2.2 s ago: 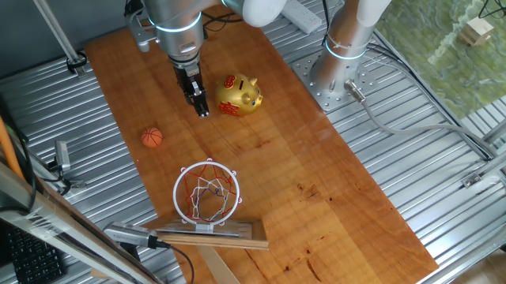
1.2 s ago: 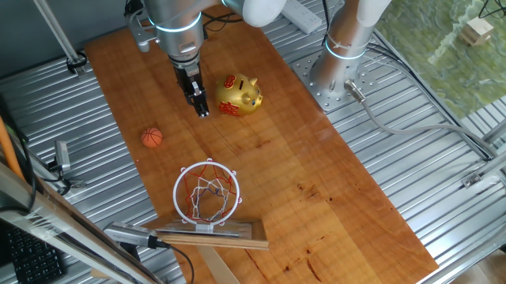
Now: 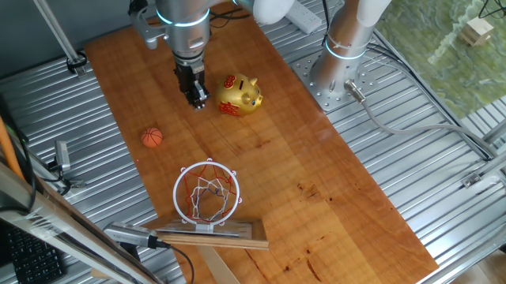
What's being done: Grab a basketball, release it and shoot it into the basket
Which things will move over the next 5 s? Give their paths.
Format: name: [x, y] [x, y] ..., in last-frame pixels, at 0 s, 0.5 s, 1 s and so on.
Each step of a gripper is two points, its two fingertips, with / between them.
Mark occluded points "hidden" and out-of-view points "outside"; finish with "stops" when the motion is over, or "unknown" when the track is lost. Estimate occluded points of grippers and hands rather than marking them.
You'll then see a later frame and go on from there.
gripper: [196, 109]/[191, 101] [190, 106]/[190, 106] [191, 106]/[191, 106] [179, 105]/[179, 105] [169, 110]/[169, 110] [159, 112]/[159, 112] [158, 113]/[158, 113] [158, 113]/[158, 113] [158, 113]/[158, 113] [145, 120]/[145, 120] [144, 123]/[144, 123]

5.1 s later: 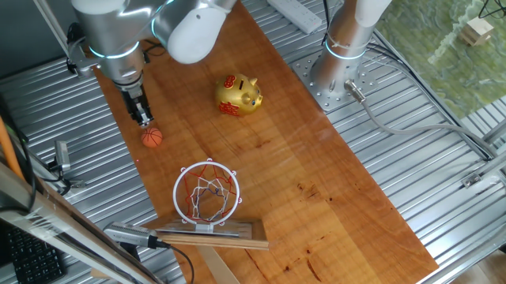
gripper: [143, 125]/[143, 125] [142, 127]/[142, 127] [142, 129]/[142, 129] [146, 127]/[146, 127] [145, 130]/[145, 130] [146, 131]/[144, 128] [149, 140]/[140, 124] [152, 144]/[139, 119] stops

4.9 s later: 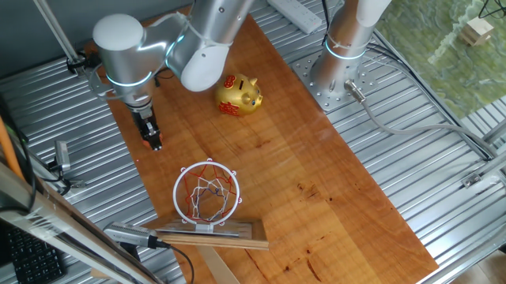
small orange basketball: [152, 137] [151, 137] [150, 136] [147, 133] stops
gripper: [154, 147]/[144, 128] [153, 145]/[145, 129] [151, 143]/[144, 130] [147, 138]/[140, 125] [146, 136]/[138, 123] [149, 134]/[140, 122] [148, 136]/[139, 124] stops

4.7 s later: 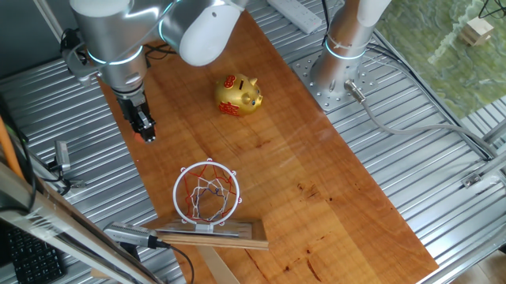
small orange basketball: [144, 132] [145, 132] [146, 132] [145, 130] [146, 121] [158, 123] [174, 137] [195, 170] [210, 189] [212, 193] hidden
gripper: [147, 138]/[138, 126] [148, 138]/[137, 126] [147, 138]/[137, 126] [147, 137]/[137, 125] [148, 122]/[136, 110] [159, 117]/[146, 104] [178, 140]/[164, 124] [202, 182]/[188, 164] [219, 194]/[206, 177] [219, 197]/[203, 179] [226, 201]/[198, 170]

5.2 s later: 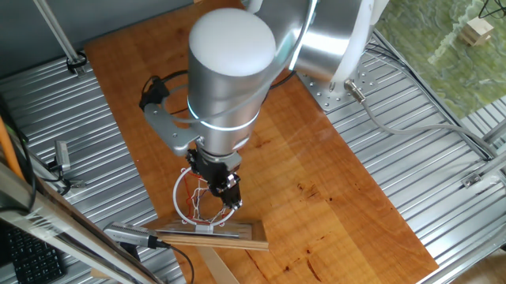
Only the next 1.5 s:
small orange basketball: hidden [154, 126] [104, 118] [53, 125]
gripper: [226, 202]/[197, 169] [216, 188]/[191, 160] [201, 166]/[179, 142] [200, 158]/[181, 133]

